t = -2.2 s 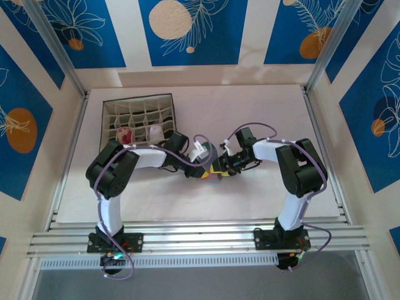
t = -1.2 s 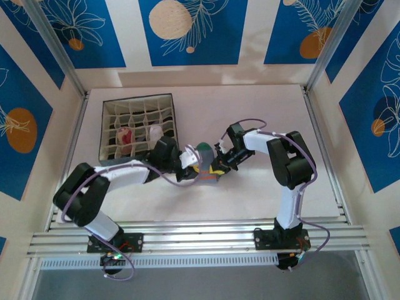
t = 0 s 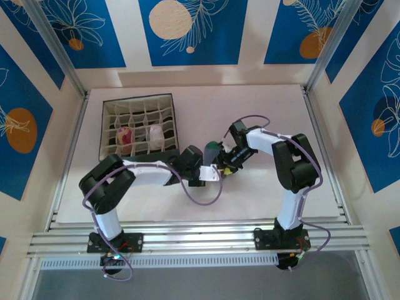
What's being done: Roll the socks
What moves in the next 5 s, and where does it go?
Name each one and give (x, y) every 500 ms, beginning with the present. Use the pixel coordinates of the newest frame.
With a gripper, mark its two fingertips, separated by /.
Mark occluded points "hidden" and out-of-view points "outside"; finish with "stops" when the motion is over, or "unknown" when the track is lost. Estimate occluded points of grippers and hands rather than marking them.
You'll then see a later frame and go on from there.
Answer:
robot's left gripper: (209, 175)/(209, 175) (212, 175)/(212, 175) (209, 174)/(209, 174) (210, 173)/(210, 173) (203, 170)/(204, 175) (210, 171)/(209, 181) (210, 175)/(210, 176) (210, 172)/(210, 173) (209, 169)/(209, 170) (206, 168)/(208, 170) (201, 165)/(203, 172)
robot's right gripper: (214, 172)/(220, 173) (217, 169)/(224, 171) (213, 165)/(220, 167) (218, 169)/(219, 169) (218, 171)/(218, 171) (218, 172)/(218, 172) (216, 172)/(220, 174) (219, 166)/(226, 168) (214, 165)/(221, 168) (214, 168)/(215, 168) (214, 170)/(215, 170)

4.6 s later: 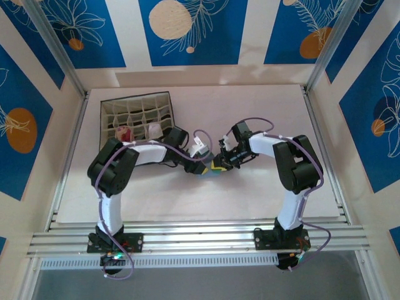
robot's left gripper: (205, 168)/(207, 171) (202, 164)/(203, 173) (209, 169)/(209, 179) (209, 172)/(209, 175) (212, 172)/(212, 172) (210, 168)/(210, 169) (209, 167)/(210, 170) (208, 165)/(210, 174) (209, 172)/(209, 183) (208, 175)/(208, 175) (208, 173)/(208, 173)
robot's right gripper: (213, 168)/(214, 169) (214, 170)/(215, 171) (213, 171)/(214, 171) (213, 172)/(214, 172) (217, 164)/(224, 166) (213, 166)/(220, 168) (212, 166)/(212, 166) (212, 168)/(212, 168) (212, 168)/(212, 168) (210, 169)/(215, 170) (213, 166)/(220, 168)

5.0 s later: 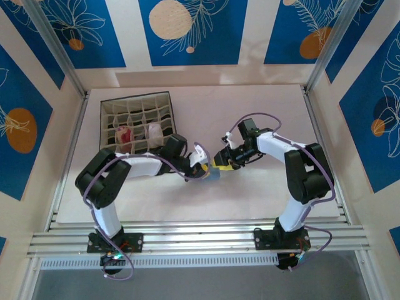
blue-grey and green socks: (209, 172) (208, 172) (207, 172) (206, 172) (206, 171) (205, 170) (204, 171) (202, 171) (198, 165) (194, 155) (198, 152)
robot's left gripper: (208, 173)/(208, 173) (209, 170)/(210, 171) (200, 166)/(203, 175) (201, 168)/(204, 181) (204, 173)/(204, 173) (203, 167)/(203, 168) (203, 170)/(204, 171) (204, 169)/(205, 169) (202, 165)/(203, 166) (193, 139)/(196, 150) (190, 142)/(192, 155)
robot's right gripper: (213, 166)/(220, 168) (211, 169)/(217, 171) (210, 169)/(213, 170) (209, 170)/(213, 171) (209, 169)/(218, 169) (215, 164)/(224, 156) (214, 180)/(219, 165) (208, 177)/(211, 163) (205, 170)/(206, 168) (194, 158)/(195, 154) (195, 158)/(196, 156)

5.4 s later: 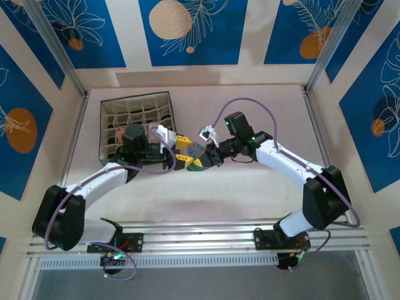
blue-grey and green socks: (198, 157) (198, 157) (198, 157) (198, 157) (199, 157) (199, 153) (199, 150) (198, 147) (197, 143) (194, 141) (191, 142)
robot's left gripper: (191, 145)/(192, 158) (193, 145)/(193, 158) (194, 147)/(194, 159) (196, 146)/(195, 159) (197, 153)/(197, 153) (196, 150)/(196, 150) (193, 141)/(193, 150) (192, 139)/(192, 150) (191, 140)/(193, 150) (193, 140)/(193, 151) (191, 148)/(189, 152)
robot's right gripper: (195, 162)/(196, 159) (194, 161)/(195, 159) (195, 163)/(195, 161) (195, 162)/(196, 159) (197, 162)/(199, 160) (197, 158)/(200, 152) (197, 152)/(198, 150) (196, 150)/(197, 148) (195, 148)/(197, 146) (193, 145)/(194, 142) (190, 148)/(189, 146)

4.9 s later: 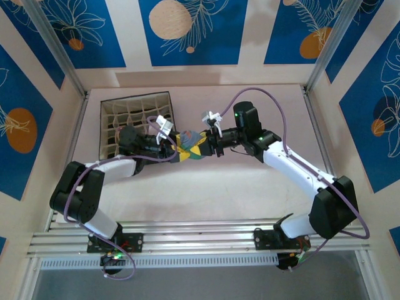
blue-grey and green socks: (192, 143) (188, 140) (171, 126) (160, 125) (153, 126) (146, 127) (144, 128) (153, 131) (161, 133) (167, 135) (167, 135)
grey divided organizer box: (138, 129) (138, 129) (138, 129) (139, 130) (140, 130) (142, 130) (146, 131) (154, 132) (162, 133) (168, 134) (168, 134)
pale pink rolled socks: (155, 134) hidden hidden (155, 134) (157, 134) (158, 133) (162, 133) (171, 133) (179, 134) (185, 134) (185, 134)
robot's left gripper: (192, 145)/(189, 153) (187, 147)/(187, 147) (170, 127)/(170, 127) (156, 133)/(157, 133) (151, 131)/(151, 131) (142, 127)/(143, 127) (142, 134)/(143, 134) (143, 137)/(143, 137) (163, 140)/(163, 140) (161, 139)/(174, 142) (157, 130)/(176, 138)
robot's right gripper: (190, 148)/(190, 146) (189, 148)/(188, 141) (194, 132)/(200, 125) (175, 136)/(183, 135) (177, 139)/(184, 138) (182, 136)/(188, 134) (184, 135)/(191, 133) (189, 133)/(195, 131) (206, 135)/(213, 135) (208, 140)/(214, 140) (207, 138)/(214, 138)

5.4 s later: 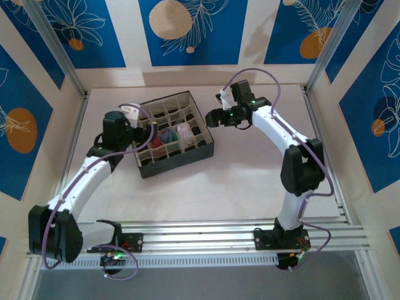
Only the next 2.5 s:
blue-grey and green socks: (167, 136) (167, 136) (168, 135) (171, 134) (174, 131) (177, 129)
grey divided organizer box: (168, 134) (168, 134) (168, 133) (171, 132) (174, 130) (177, 128)
red and pink rolled socks: (155, 142) (155, 142) (156, 141) (158, 140) (162, 138) (165, 136)
pale pink rolled socks: (185, 134) (185, 134) (186, 133) (188, 132) (191, 129) (194, 127)
robot's left gripper: (131, 119)/(153, 124) (100, 153)/(124, 151) (106, 160)/(128, 159) (116, 149)/(136, 151) (116, 143)/(136, 145) (121, 140)/(142, 142)
robot's right gripper: (207, 123)/(219, 121) (243, 134)/(263, 135) (257, 141)/(277, 143) (252, 140)/(272, 139) stops

